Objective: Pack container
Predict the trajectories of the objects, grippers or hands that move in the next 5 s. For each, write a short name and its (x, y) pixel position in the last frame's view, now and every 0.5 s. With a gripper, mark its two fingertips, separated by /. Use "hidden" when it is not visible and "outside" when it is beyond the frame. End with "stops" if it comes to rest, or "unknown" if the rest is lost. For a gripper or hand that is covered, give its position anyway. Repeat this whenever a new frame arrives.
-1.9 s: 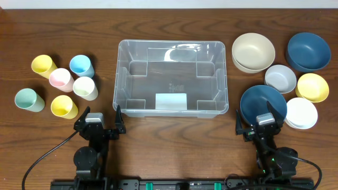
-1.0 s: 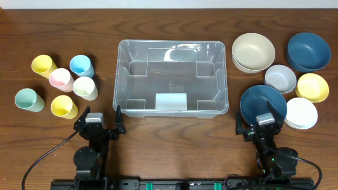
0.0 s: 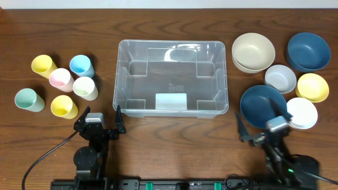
large cream bowl: (253, 53) (253, 53) (253, 53) (253, 53) (253, 53) (253, 53) (252, 52) (252, 52) (251, 52) (256, 42) (263, 29)
robot's right gripper: (237, 111)/(269, 98) (246, 67)/(278, 54) (253, 60)/(282, 63) (265, 49)/(286, 60) (260, 49)/(276, 59) (261, 50)/(275, 58) (262, 54)/(274, 60) (265, 57)/(272, 61) (263, 60)/(269, 63) (269, 59)/(269, 59) (290, 39)/(290, 39)

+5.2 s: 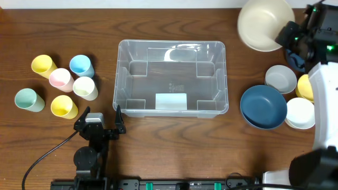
large cream bowl: (266, 24) (235, 39) (203, 54) (185, 63) (186, 66) (190, 76) stops
robot's right gripper: (283, 32)/(283, 32) (214, 44)/(214, 44) (205, 60)/(205, 60) (207, 62)/(207, 62) (207, 62)/(207, 62) (205, 62)/(210, 62) (205, 59)/(212, 59) (257, 37)/(268, 41) (306, 49)/(317, 61) (321, 64)/(330, 76) (320, 66)/(327, 75)

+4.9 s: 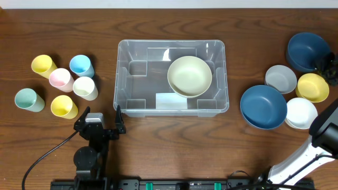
large dark blue bowl: (308, 52) (308, 52) (308, 53) (305, 55) (305, 44) (275, 23) (215, 34) (194, 62) (193, 72) (194, 75) (194, 75)
robot's right gripper: (320, 67)/(327, 76) (321, 63)/(328, 71) (318, 68)/(322, 73) (319, 70)/(319, 70) (329, 59)/(329, 59) (297, 20)/(297, 20) (227, 36)/(227, 36) (218, 62)/(218, 62) (217, 68)/(217, 68) (205, 69)/(222, 70) (212, 67)/(217, 67)

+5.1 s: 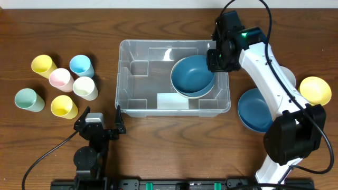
robot's right gripper: (212, 67)/(217, 67) (209, 70)/(214, 70) (212, 69)/(217, 68) (214, 72)/(217, 72) (215, 71)/(215, 71) (209, 72)/(221, 71) (214, 71)/(216, 71) (212, 65)/(224, 64) (249, 66)/(270, 70) (264, 95)/(282, 103) (259, 110)/(272, 120)

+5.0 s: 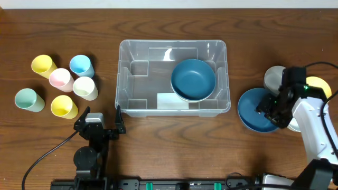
large dark blue bowl: (261, 110) (261, 110) (261, 110) (261, 110) (261, 110) (261, 110) (261, 110) (258, 112) (254, 113) (257, 103) (263, 81)
robot's right gripper: (259, 111)/(272, 120) (262, 115)/(273, 124) (269, 119)/(281, 129) (273, 120)/(283, 129) (271, 126)/(277, 132) (272, 128)/(275, 131) (272, 128)/(276, 131) (273, 129)/(274, 131) (273, 128)/(273, 128) (279, 115)/(279, 115) (287, 93)/(287, 93)

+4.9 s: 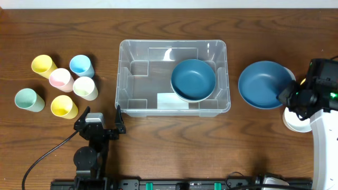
large dark blue bowl: (265, 85) (255, 63) (210, 66) (194, 74) (193, 78) (193, 79) (193, 79) (194, 79) (198, 77) stops
robot's right gripper: (287, 98)/(287, 98) (276, 75)/(276, 75) (228, 68)/(228, 68) (214, 73)/(220, 74) (207, 74)/(217, 76) (185, 84)/(196, 82) (171, 91)/(179, 88) (175, 92)/(181, 89) (179, 92)/(182, 91) (178, 89)/(187, 84) (177, 88)/(191, 81)

